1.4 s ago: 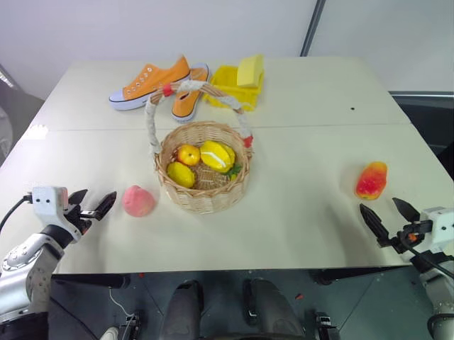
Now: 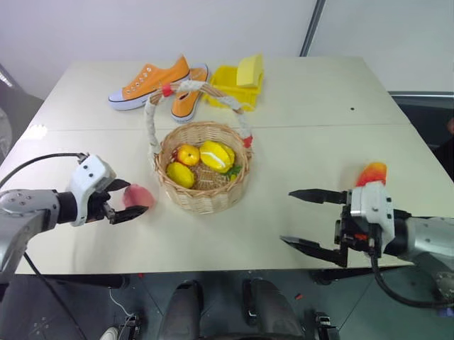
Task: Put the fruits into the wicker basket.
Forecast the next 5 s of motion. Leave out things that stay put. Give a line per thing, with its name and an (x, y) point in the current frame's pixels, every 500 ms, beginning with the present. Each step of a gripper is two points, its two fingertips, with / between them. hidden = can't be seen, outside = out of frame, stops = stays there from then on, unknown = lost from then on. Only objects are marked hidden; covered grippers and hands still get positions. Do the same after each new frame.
pink peach: (138, 200) (144, 185) (153, 169) (199, 173) (209, 175) (209, 175) (204, 176) (203, 176) (206, 169) (210, 161) (243, 137)
red and yellow mango: (372, 180) (372, 180) (372, 180) (372, 180) (372, 180) (375, 180) (300, 165) (217, 147) (210, 141) (221, 138) (260, 120)
wicker basket: (202, 156) (203, 156) (205, 155) (205, 155) (205, 155) (205, 155) (198, 156) (198, 156) (204, 148) (211, 137) (255, 110)
left gripper: (131, 184)/(148, 207) (138, 171)/(155, 194) (150, 157)/(162, 180) (190, 145)/(206, 171) (224, 149)/(240, 181) (233, 154)/(249, 189) (175, 146)/(195, 174) (150, 151)/(171, 177) (152, 151)/(173, 176) (157, 148)/(179, 173) (162, 144)/(184, 169)
right gripper: (288, 193)/(280, 237) (286, 191)/(278, 234) (293, 183)/(283, 226) (329, 159)/(307, 187) (381, 163)/(353, 171) (391, 172)/(364, 174) (307, 154)/(290, 176) (226, 140)/(208, 161) (230, 130)/(214, 144) (253, 120)/(241, 128) (309, 98)/(302, 100)

